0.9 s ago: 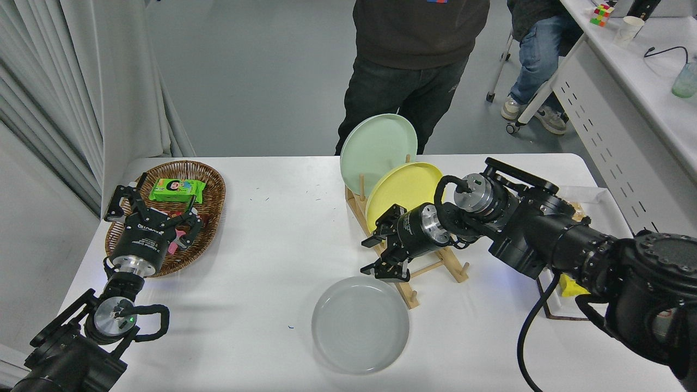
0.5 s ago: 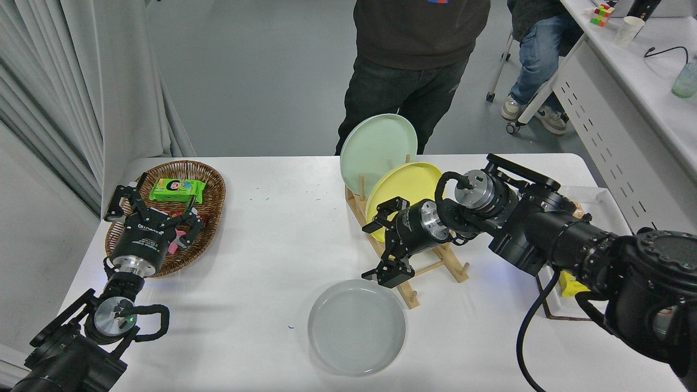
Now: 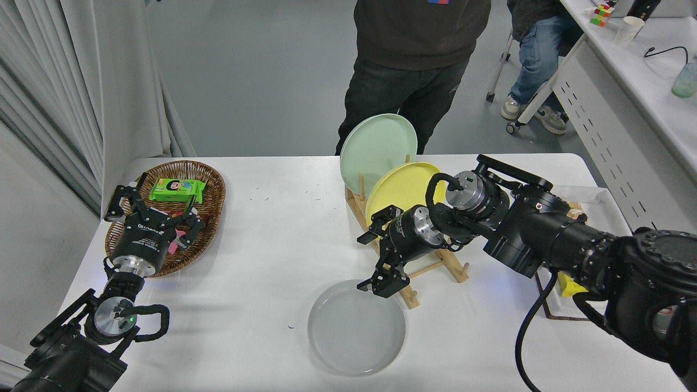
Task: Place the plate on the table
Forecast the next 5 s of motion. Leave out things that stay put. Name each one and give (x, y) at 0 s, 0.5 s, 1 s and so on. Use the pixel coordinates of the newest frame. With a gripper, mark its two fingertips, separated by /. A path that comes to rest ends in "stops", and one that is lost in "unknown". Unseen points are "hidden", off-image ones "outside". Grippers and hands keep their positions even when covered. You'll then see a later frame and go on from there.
robot's right gripper: (360, 242)/(358, 284) (337, 227)/(340, 273) (302, 199)/(314, 250) (266, 160)/(289, 218) (270, 128)/(299, 187) (301, 60)/(320, 131) outside/(368, 13) outside (544, 48)/(512, 101) (574, 143)/(544, 184) (589, 171)/(553, 208)

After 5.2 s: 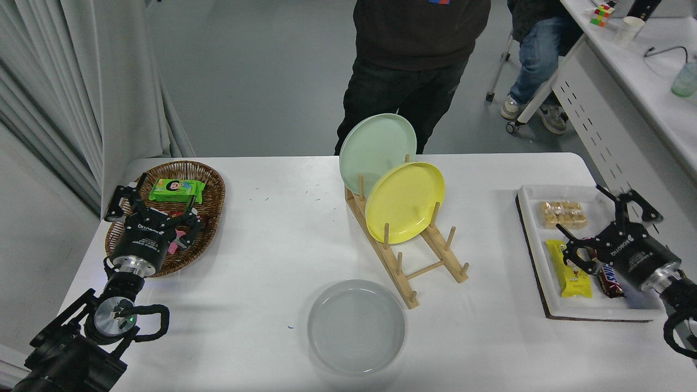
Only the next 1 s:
robot's right gripper: (598, 186)/(560, 220) (607, 191)/(563, 216) (568, 177)/(525, 201)

